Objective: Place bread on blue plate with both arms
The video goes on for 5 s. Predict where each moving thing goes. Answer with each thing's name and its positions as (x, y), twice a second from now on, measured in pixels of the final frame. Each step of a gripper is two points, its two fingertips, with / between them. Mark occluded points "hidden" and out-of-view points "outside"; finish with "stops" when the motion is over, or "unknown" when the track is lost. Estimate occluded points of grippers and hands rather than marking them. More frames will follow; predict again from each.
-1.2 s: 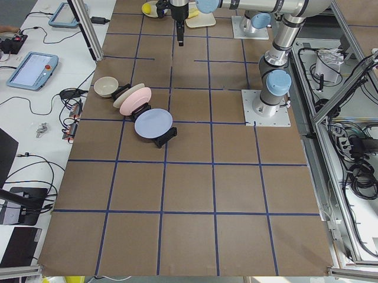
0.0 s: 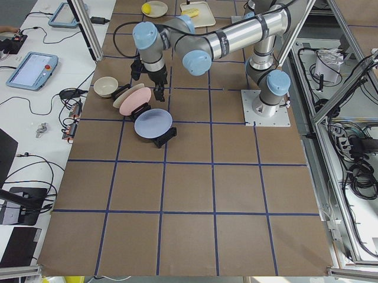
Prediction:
blue plate: (154, 123) (154, 123) (154, 123) (154, 123) hidden hidden hidden hidden hidden (171, 52) (171, 54)
left gripper: (162, 101)/(158, 99) (146, 136)/(145, 132) (144, 143)/(144, 139) (144, 147)/(145, 142) (141, 145)/(144, 141) (143, 139)/(145, 136) (147, 132)/(149, 129) (152, 122)/(153, 119) (161, 89)/(162, 86) (168, 60)/(169, 58) (167, 63)/(168, 60)

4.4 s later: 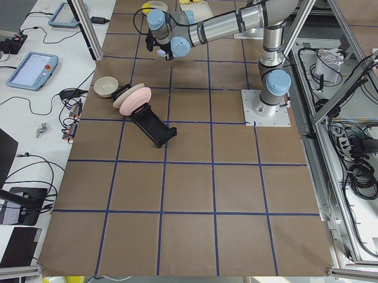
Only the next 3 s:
yellow bread: hidden hidden hidden (178, 11) (171, 29) (165, 47) (161, 57)
left gripper: (168, 60)/(169, 58) (167, 62)/(168, 60) (166, 64)/(167, 61) (165, 67)/(165, 63) (168, 61)/(168, 58) (171, 56)/(171, 52) (173, 53)/(172, 50)
right gripper: outside outside outside (177, 12)/(177, 9) (172, 30)/(171, 27) (167, 48)/(165, 45) (164, 57)/(162, 54)

